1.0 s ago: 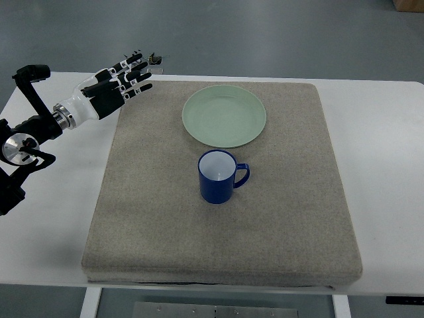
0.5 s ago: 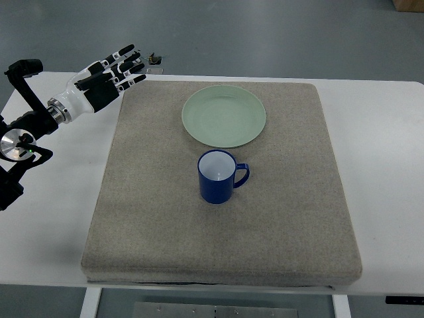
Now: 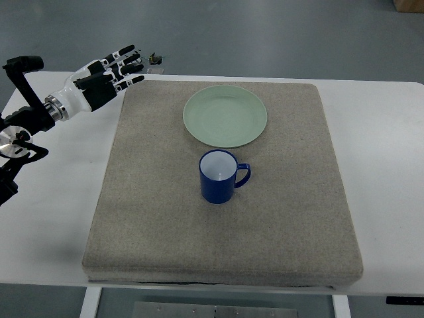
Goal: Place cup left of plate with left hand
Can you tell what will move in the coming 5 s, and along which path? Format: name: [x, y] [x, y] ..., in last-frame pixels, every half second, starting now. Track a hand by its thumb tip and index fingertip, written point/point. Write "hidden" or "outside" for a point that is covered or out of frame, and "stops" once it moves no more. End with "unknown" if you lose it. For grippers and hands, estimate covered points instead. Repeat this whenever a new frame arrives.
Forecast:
blue mug with white interior: [220, 176] [220, 176] [220, 176] [220, 176] [220, 176] [220, 176] [220, 173] [199, 152] [150, 112] [133, 109] [137, 114]
black and white robot hand: [132, 68]/[134, 47] [154, 115]/[159, 77] [176, 157]/[189, 111] [201, 185]/[218, 135] [214, 188]/[231, 140] [217, 191]/[235, 146] [217, 186]/[232, 150] [198, 162]/[205, 130] [152, 118]/[147, 89] [138, 114]/[128, 89] [141, 120]/[131, 92]

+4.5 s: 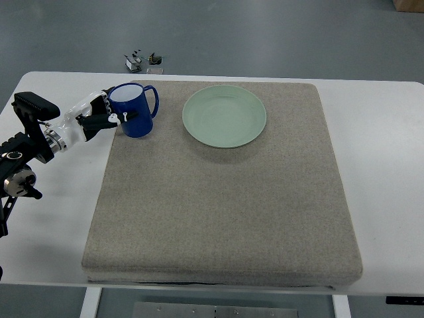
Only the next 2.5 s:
blue mug with white interior: [133, 109] [137, 114] [140, 118] stops
black and white robot hand: [138, 114]/[128, 89] [141, 120]/[131, 92] [144, 125]/[135, 96] [134, 106]/[128, 80] [121, 81]/[119, 59] [109, 57]/[110, 39]

